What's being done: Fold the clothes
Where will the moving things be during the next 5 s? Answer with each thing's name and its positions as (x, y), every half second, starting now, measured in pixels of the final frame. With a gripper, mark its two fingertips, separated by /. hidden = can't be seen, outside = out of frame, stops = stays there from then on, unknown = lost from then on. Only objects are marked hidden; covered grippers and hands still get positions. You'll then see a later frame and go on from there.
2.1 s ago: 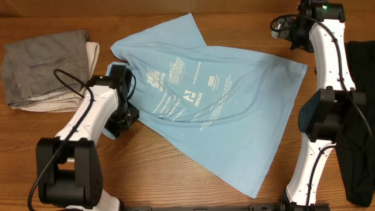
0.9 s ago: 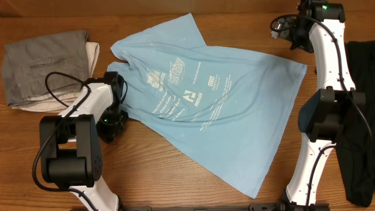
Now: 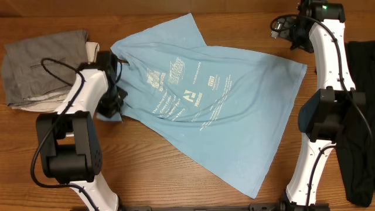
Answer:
robot's left gripper: (114, 112)/(114, 112) (109, 106)/(109, 106) (102, 105)/(102, 105) (96, 120)/(96, 120) (105, 138)/(105, 138) (96, 138)/(104, 130) (92, 127)/(106, 110) (120, 105)/(142, 84) (126, 88)/(147, 68) (103, 117)/(132, 107) (125, 135)/(125, 135)

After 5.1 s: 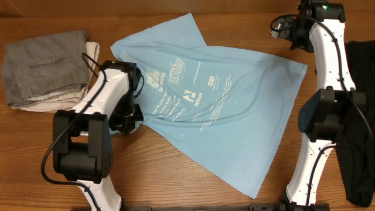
robot's left gripper: (126, 135)/(126, 135) (130, 113)/(134, 113) (124, 129)/(134, 127) (118, 142)/(129, 137) (122, 137)/(134, 128) (123, 133)/(128, 129) (124, 112)/(125, 111) (128, 100)/(129, 100) (117, 92)/(136, 86) (126, 113)/(135, 110) (121, 121)/(134, 117)

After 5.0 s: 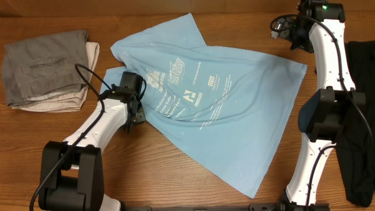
robot's left gripper: (121, 121)/(134, 117) (121, 123)/(135, 119) (121, 125)/(123, 124) (110, 102)/(111, 102) (107, 84)/(107, 84) (105, 77)/(110, 75) (109, 77)/(120, 73) (126, 92)/(129, 90) (125, 97)/(130, 94) (118, 101)/(125, 96) (123, 98)/(130, 92)

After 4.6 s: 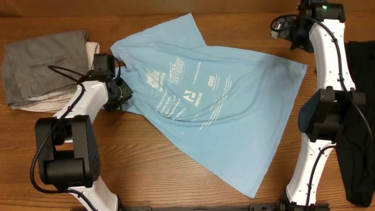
robot's left gripper: (120, 101)/(126, 96) (125, 97)/(132, 91) (127, 94)/(135, 87) (132, 90)/(140, 83) (142, 89)/(144, 87) (132, 96)/(133, 96) (124, 129)/(127, 128) (120, 154)/(124, 153) (122, 130)/(122, 130) (123, 129)/(123, 129) (122, 152)/(122, 152)

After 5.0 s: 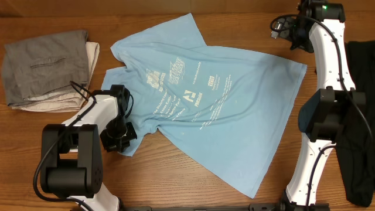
robot's left gripper: (122, 152)/(122, 152) (119, 162)/(119, 162) (107, 145)/(108, 144) (99, 137)/(99, 137) (99, 143)/(99, 143) (91, 160)/(91, 160) (81, 120)/(81, 120) (90, 116)/(113, 96) stops
robot's right gripper: (275, 36)/(301, 46) (275, 36)/(301, 46) (275, 36)/(301, 46) (275, 36)/(301, 46) (275, 36)/(301, 46) (275, 36)/(301, 46) (275, 36)/(301, 46) (275, 36)/(301, 46) (275, 35)/(300, 45) (257, 66)/(269, 73) (269, 76)/(269, 76)

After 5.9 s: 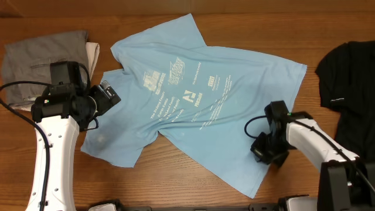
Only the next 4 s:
robot's right gripper: (258, 161)/(258, 161) (265, 163)/(265, 163) (285, 165)/(285, 165) (291, 102)/(291, 102) (232, 47)/(232, 47) (199, 38)/(199, 38) (196, 23)/(196, 23) (192, 45)/(192, 45) (192, 45)/(192, 45)

